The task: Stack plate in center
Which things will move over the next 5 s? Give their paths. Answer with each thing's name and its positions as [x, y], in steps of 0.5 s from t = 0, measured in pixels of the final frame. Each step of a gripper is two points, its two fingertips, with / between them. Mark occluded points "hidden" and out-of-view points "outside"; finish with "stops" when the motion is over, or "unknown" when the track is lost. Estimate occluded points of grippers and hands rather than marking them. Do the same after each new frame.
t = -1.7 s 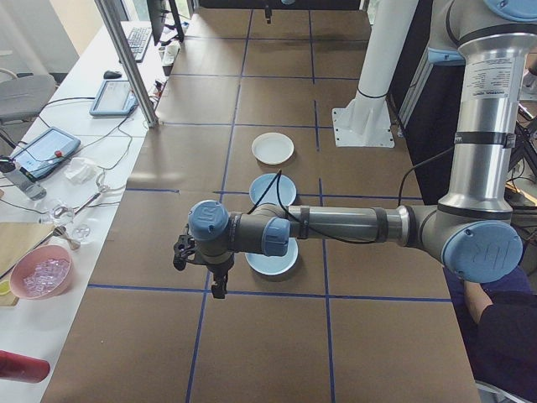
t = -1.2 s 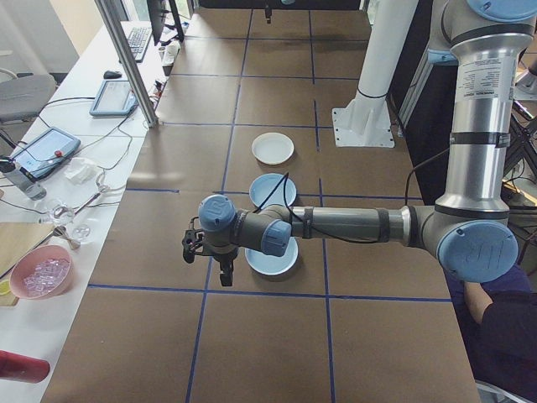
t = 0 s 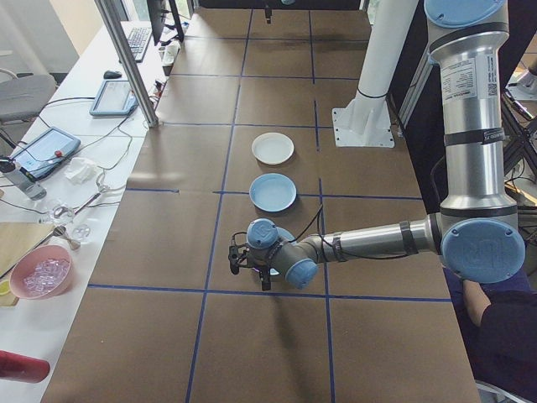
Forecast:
light blue plate: [272, 251] [272, 251] [272, 251] [272, 251] [270, 249] [269, 247] [269, 247] [266, 237] [265, 225] [268, 212] [270, 199]
left gripper: [266, 290]/[266, 285] [268, 290]/[268, 284] [269, 289]/[269, 283] [269, 285]/[269, 280] [271, 281]/[271, 277] [272, 280]/[272, 276] [273, 280]/[273, 276] [270, 276]/[270, 272] [270, 264]/[270, 260] [272, 244]/[272, 240] [274, 225]/[274, 220]

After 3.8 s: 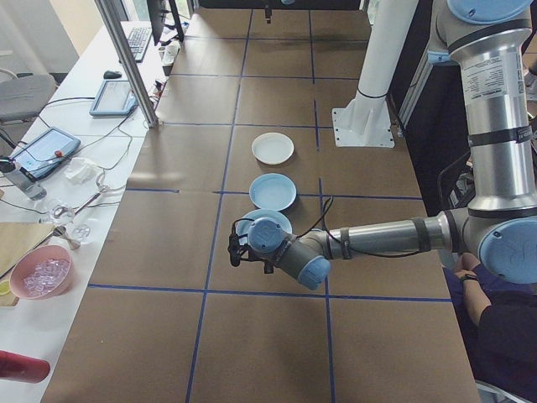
light blue plate: [264, 231] [267, 218] [269, 205] [271, 192] stops
left gripper: [268, 274]/[268, 269] [271, 254]/[271, 250] [273, 234]/[273, 230] [275, 214]/[275, 210] [276, 198]/[275, 194] [276, 181]/[275, 178] [276, 166]/[275, 163] [278, 167]/[277, 163] [279, 167]/[278, 163] stops

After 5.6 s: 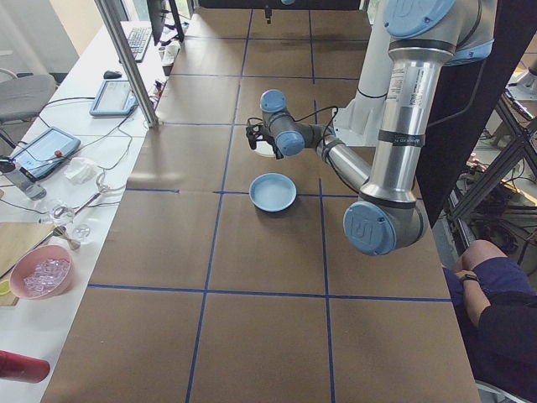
white plate: [273, 142] [273, 162] [273, 182] [273, 190] stops
left gripper: [279, 159]/[278, 156] [279, 181]/[278, 178] [279, 202]/[278, 200] [277, 209]/[277, 205] [266, 234]/[267, 229] [252, 264]/[253, 260] [238, 295]/[240, 290] [243, 308]/[245, 302] [247, 309]/[248, 304] stops

